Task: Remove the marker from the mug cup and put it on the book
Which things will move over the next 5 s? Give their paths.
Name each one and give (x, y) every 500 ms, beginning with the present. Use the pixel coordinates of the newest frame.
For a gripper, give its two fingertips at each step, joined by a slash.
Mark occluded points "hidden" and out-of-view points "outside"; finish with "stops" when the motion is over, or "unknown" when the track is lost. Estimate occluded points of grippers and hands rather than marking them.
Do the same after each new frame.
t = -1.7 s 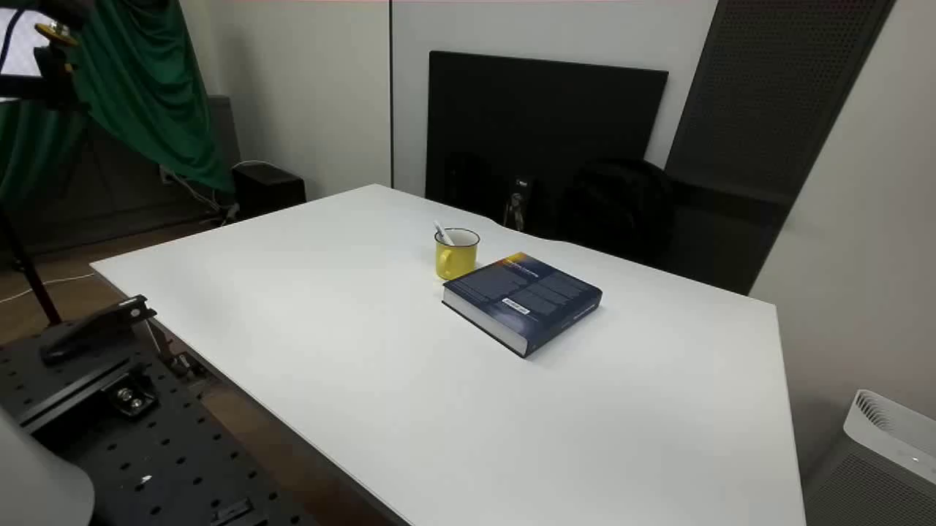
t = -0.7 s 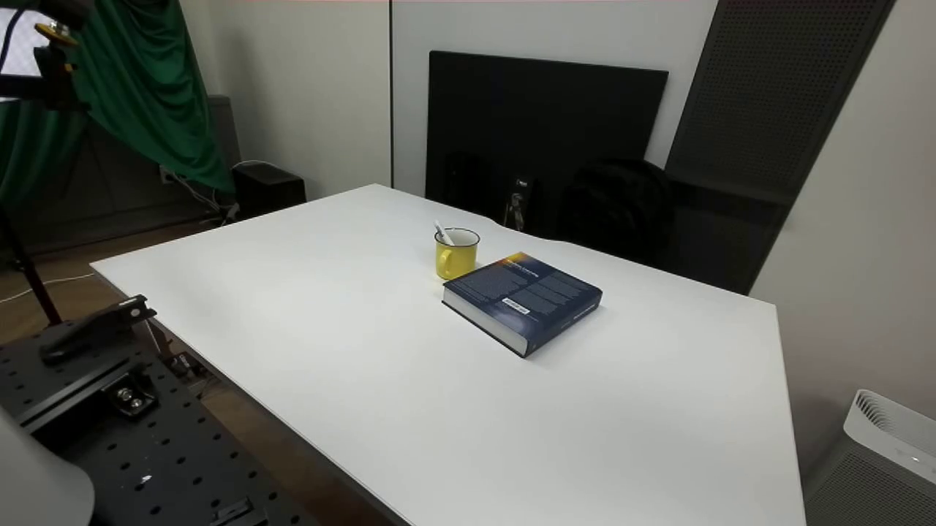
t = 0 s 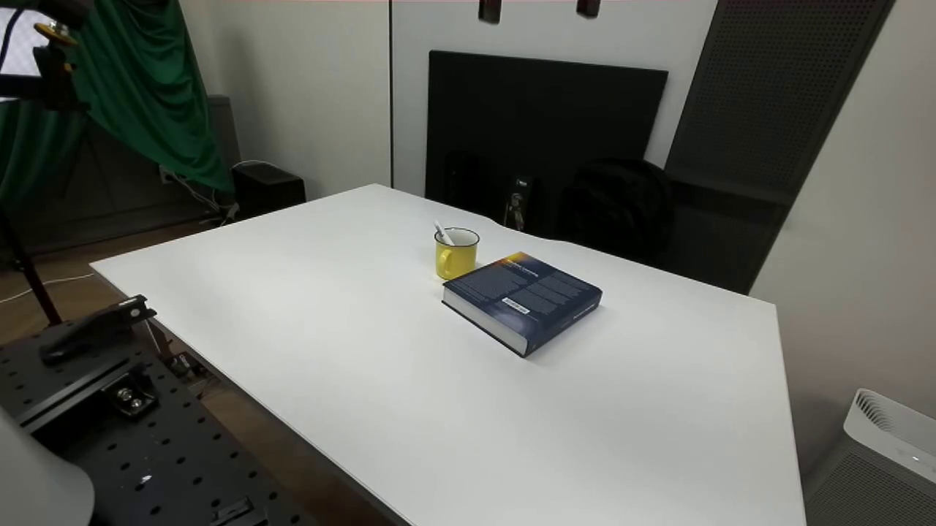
gripper: (588, 12)/(497, 20) (542, 121)/(465, 140) (485, 140)/(416, 163) (488, 140)/(419, 163) (477, 168)/(416, 195) (475, 203)/(429, 228) (469, 206)/(430, 228) (452, 210)/(417, 230) (458, 218)/(424, 238) stops

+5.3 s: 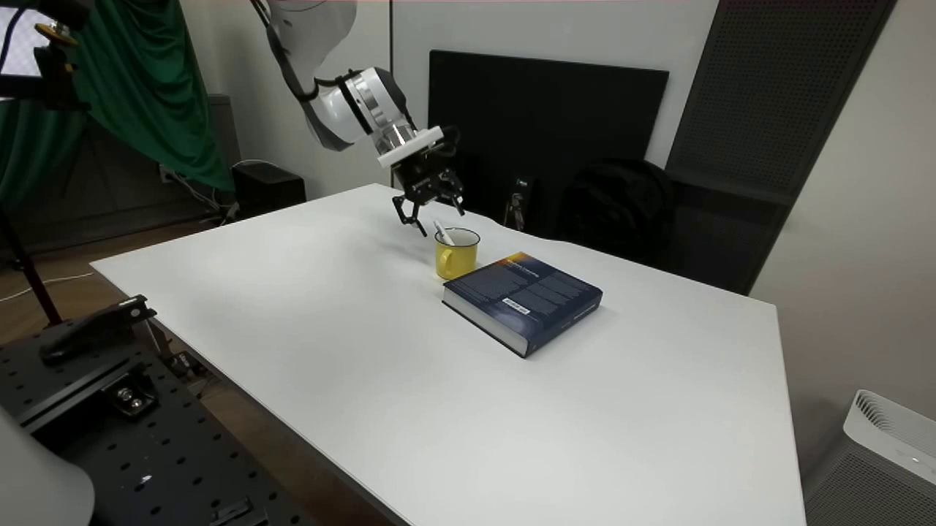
white marker with blue cap: (453, 247) (453, 247) (455, 246) (458, 243) (471, 221) (493, 204) (532, 222) (534, 271) (527, 292) stops
gripper: (462, 215)/(428, 235) (460, 215)/(427, 234) (452, 223)/(436, 232) (449, 225)/(442, 228) (462, 201)/(456, 205) (485, 183)/(478, 187) (523, 199)/(516, 204) (523, 250)/(516, 255) (522, 260)/(502, 272) (520, 220)/(480, 238) (494, 202)/(450, 212)

